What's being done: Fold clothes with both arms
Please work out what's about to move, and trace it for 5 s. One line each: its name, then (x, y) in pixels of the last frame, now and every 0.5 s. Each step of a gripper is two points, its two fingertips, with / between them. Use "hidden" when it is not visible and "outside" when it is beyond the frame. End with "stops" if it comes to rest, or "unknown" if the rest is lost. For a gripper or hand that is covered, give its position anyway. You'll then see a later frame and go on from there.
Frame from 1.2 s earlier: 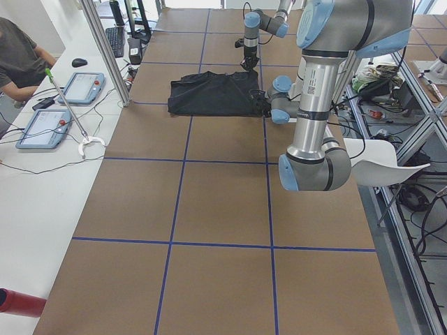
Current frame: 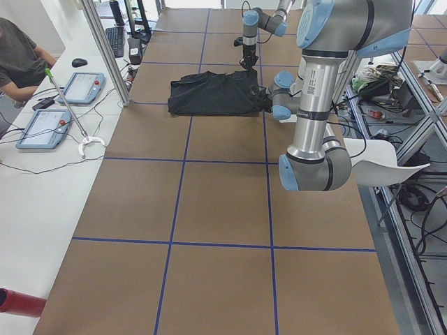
robot's left gripper: (261, 108)/(261, 107) (266, 94)/(266, 94) (272, 80)/(272, 79) (268, 69)/(267, 69) (241, 76)/(241, 76) (220, 88)/(219, 87) (193, 100)/(192, 98) (184, 109)/(177, 95) (186, 109)/(183, 93) (187, 132)/(191, 115) (185, 167)/(197, 151)
robot's right gripper: (249, 73)/(250, 72) (250, 66)/(251, 66) (253, 56)/(254, 56) (249, 48)/(249, 48) (226, 54)/(227, 54) (208, 60)/(209, 60) (184, 69)/(187, 68) (169, 68)/(183, 64) (171, 59)/(183, 55) (188, 38)/(195, 33) (209, 17)/(211, 11)

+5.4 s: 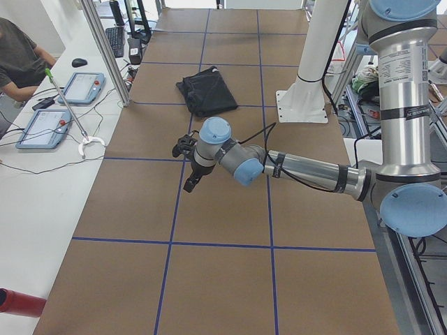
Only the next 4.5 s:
robot's left gripper: (189, 186)/(202, 170) (196, 197)/(207, 178) (200, 200)/(210, 180) (199, 198)/(209, 178) (199, 198)/(209, 178) (199, 199)/(209, 180) (199, 199)/(210, 180) (199, 198)/(210, 179) (198, 196)/(209, 177) (190, 188)/(202, 169)
robot's right gripper: (219, 9)/(218, 2) (223, 5)/outside (226, 4)/outside (226, 4)/outside (226, 4)/outside (226, 4)/outside stops

